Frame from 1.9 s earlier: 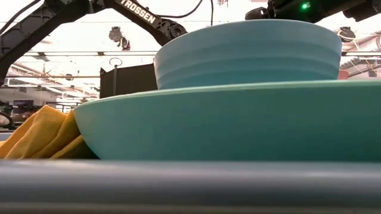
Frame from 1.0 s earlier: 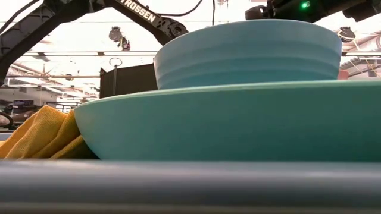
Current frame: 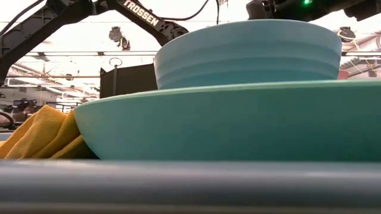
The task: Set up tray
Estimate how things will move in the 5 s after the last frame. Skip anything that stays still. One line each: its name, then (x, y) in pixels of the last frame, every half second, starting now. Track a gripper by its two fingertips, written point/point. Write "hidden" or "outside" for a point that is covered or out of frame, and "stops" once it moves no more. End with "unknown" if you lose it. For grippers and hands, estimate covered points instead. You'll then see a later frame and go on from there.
robot's left gripper: (203, 130)/(212, 128) (206, 129)/(215, 126) (203, 126)/(211, 122) (197, 99)/(204, 92) (203, 84)/(207, 74) (204, 59)/(206, 48) (199, 24)/(199, 23) (170, 28)/(169, 23) (158, 21)/(157, 18) (151, 33)/(150, 33) (150, 40)/(148, 36)
robot's right gripper: (231, 37)/(236, 35) (230, 37)/(235, 35) (228, 35)/(233, 33) (236, 27)/(242, 26) (237, 23)/(242, 22) (243, 26)/(249, 25) (247, 20)/(252, 20) outside (216, 29)/(216, 29) (223, 65)/(223, 65) (218, 82)/(218, 82)

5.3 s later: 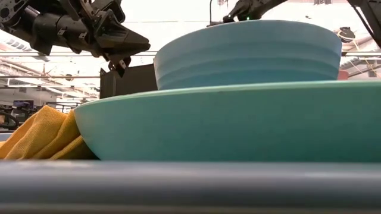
robot's left gripper: (148, 45)/(147, 42) (149, 46)/(147, 42) (142, 54)/(141, 51) (135, 51)/(133, 48) (132, 56)/(130, 52) (132, 58)/(130, 55) (132, 58)/(130, 55) (131, 61)/(129, 58) (130, 62)/(129, 58) (128, 65)/(127, 62) (119, 61)/(116, 58)
robot's right gripper: (221, 91)/(221, 91) (211, 94)/(212, 95) (196, 101)/(211, 110) (194, 116)/(210, 125) (205, 121)/(221, 127) (205, 129)/(221, 135) (206, 135)/(220, 140) (209, 138)/(219, 141) (209, 138)/(212, 140) (208, 138)/(208, 138) (202, 135)/(208, 138)

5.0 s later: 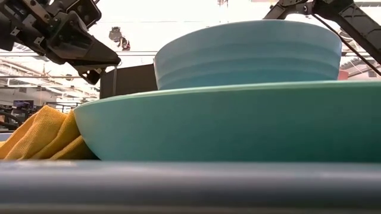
robot's left gripper: (119, 61)/(116, 57) (118, 63)/(115, 60) (118, 63)/(115, 60) (118, 63)/(115, 59) (118, 63)/(115, 60) (117, 66)/(114, 63) (121, 47)/(119, 44) outside outside (80, 13)/(78, 11) (80, 12)/(78, 9)
robot's right gripper: (201, 134)/(208, 138) (197, 133)/(207, 137) (205, 137)/(211, 139) (204, 137)/(207, 138) (204, 137)/(207, 138) (202, 131)/(205, 131) (202, 117)/(205, 118) (197, 103)/(200, 105) (192, 98)/(195, 100) (179, 89)/(182, 91) (165, 75)/(169, 78)

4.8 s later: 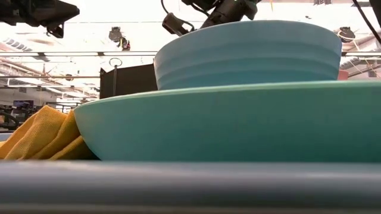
light blue ribbed bowl: (248, 67) (248, 67) (248, 67) (242, 65) (231, 60) (231, 64) (246, 70) (250, 76) stops
pale yellow plastic knife: hidden hidden (131, 72) (106, 68) (102, 78) (109, 95) (113, 98) (108, 87) (96, 67) (98, 69) (102, 73)
robot's right gripper: (171, 82)/(175, 85) (159, 64)/(162, 68) (139, 70)/(142, 74) (106, 59)/(110, 63) (108, 85)/(111, 90) (113, 103)/(117, 108) (121, 104)/(125, 109) (116, 97)/(120, 102) (103, 77)/(108, 83) (112, 88)/(117, 93) (110, 88)/(114, 93)

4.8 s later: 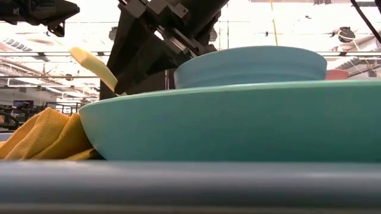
robot's right gripper: (110, 88)/(114, 93) (109, 87)/(113, 92) (108, 87)/(114, 93) (104, 84)/(113, 94) (103, 82)/(114, 94) (85, 27)/(92, 40) outside outside outside outside (283, 6)/(283, 6)

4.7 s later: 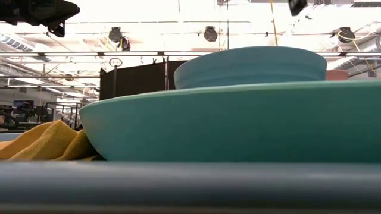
robot's right gripper: outside (291, 21)/(291, 21) (294, 59)/(294, 59) (294, 78)/(294, 78) stops

